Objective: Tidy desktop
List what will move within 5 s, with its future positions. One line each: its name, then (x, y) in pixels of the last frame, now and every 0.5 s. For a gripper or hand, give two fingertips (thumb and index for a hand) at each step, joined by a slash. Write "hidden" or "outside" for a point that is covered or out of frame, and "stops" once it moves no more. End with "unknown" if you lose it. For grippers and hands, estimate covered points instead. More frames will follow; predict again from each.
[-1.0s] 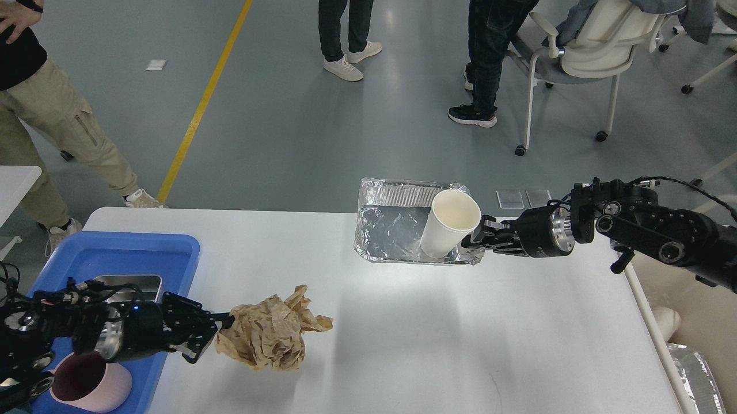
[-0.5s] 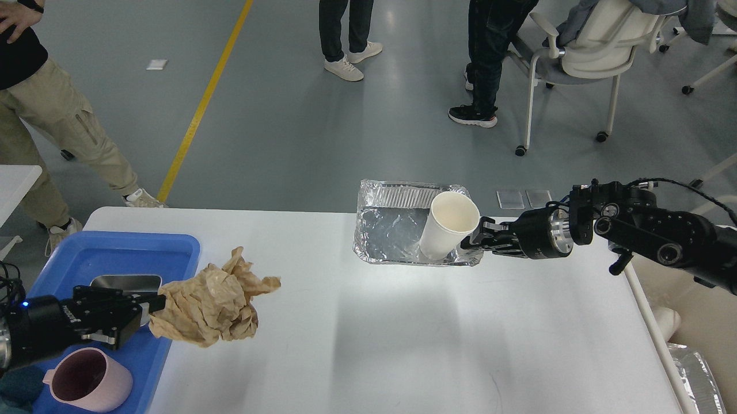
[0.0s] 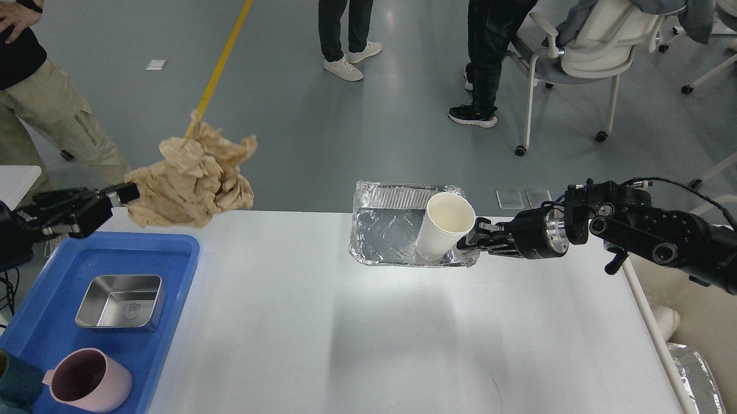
crumpled brown paper: (191, 176) (174, 77) (295, 119) (392, 154) (425, 168) (426, 167) (389, 212) (396, 212) (410, 210) (427, 207) (525, 191)
aluminium foil tray: (412, 224) (411, 223) (410, 221) (410, 220) (414, 221) (416, 219) (418, 217) (422, 216) (435, 214) (451, 212) (537, 208)
white paper cup: (444, 225) (443, 222) (443, 219) (445, 217) (451, 219) (454, 219) (456, 217) (460, 217) (471, 216) (488, 215) (579, 215)
robot's left gripper: (135, 170)/(135, 170) (129, 88)/(129, 88) (252, 103)/(252, 103) (357, 140)/(357, 140) (396, 164)/(391, 160) (397, 164)/(383, 152) (368, 184)/(337, 160) (343, 173)/(310, 159) (225, 141)/(217, 169) (84, 121)/(132, 160) (42, 141)/(105, 171)
robot's right gripper: (454, 243)/(454, 243) (453, 240)/(453, 240) (452, 236)/(452, 236) (454, 235)/(454, 235) (457, 234)/(457, 234) (459, 233)/(459, 233) (462, 231)/(462, 231) (467, 232)/(467, 232) (474, 231)/(474, 231) (492, 230)/(492, 230) (567, 228)/(567, 228)

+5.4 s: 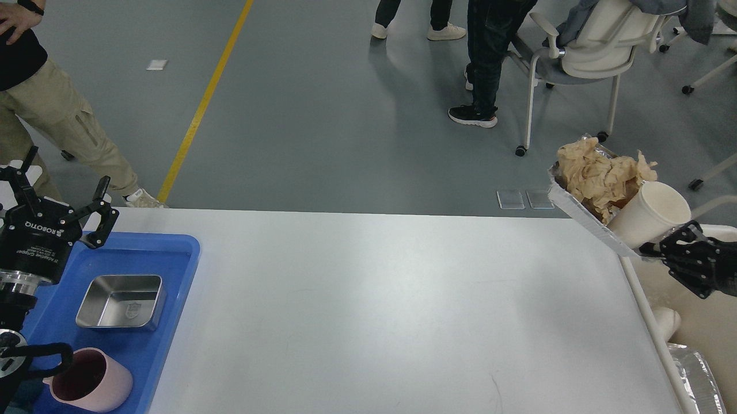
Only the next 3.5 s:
crumpled brown paper: (601, 179) (661, 209) (700, 240) (697, 313) (693, 361) stops
aluminium foil tray: (603, 206) (658, 242) (700, 275) (698, 328) (695, 362) stops
white paper cup: (649, 215) (700, 252) (731, 293) hidden hidden hidden hidden hidden
human hand on the left: outside outside (0, 34)/(28, 45) (104, 39)/(137, 52) (200, 32)/(234, 51) (232, 23)/(264, 46) (246, 29)/(276, 57) (283, 29)/(309, 64)
human hand on the right: (7, 5)/(0, 18) (49, 1)/(34, 14) (89, 1)/(90, 21) (189, 2)/(193, 26) (284, 1)/(284, 24) (328, 0)/(319, 11) (349, 7)/(337, 19) (393, 24)/(377, 49)
robot's left gripper: (44, 147)/(108, 175) (89, 173)/(146, 200) (115, 183)/(168, 208) (115, 190)/(169, 215) (111, 189)/(165, 213) (106, 190)/(160, 215) (106, 196)/(160, 220) (102, 208)/(155, 231)
robot's right gripper: (643, 248)/(643, 248) (699, 291)/(699, 291) outside outside (700, 253)/(697, 297) (539, 159)/(520, 198) (523, 140)/(476, 165) (531, 192)/(482, 212)

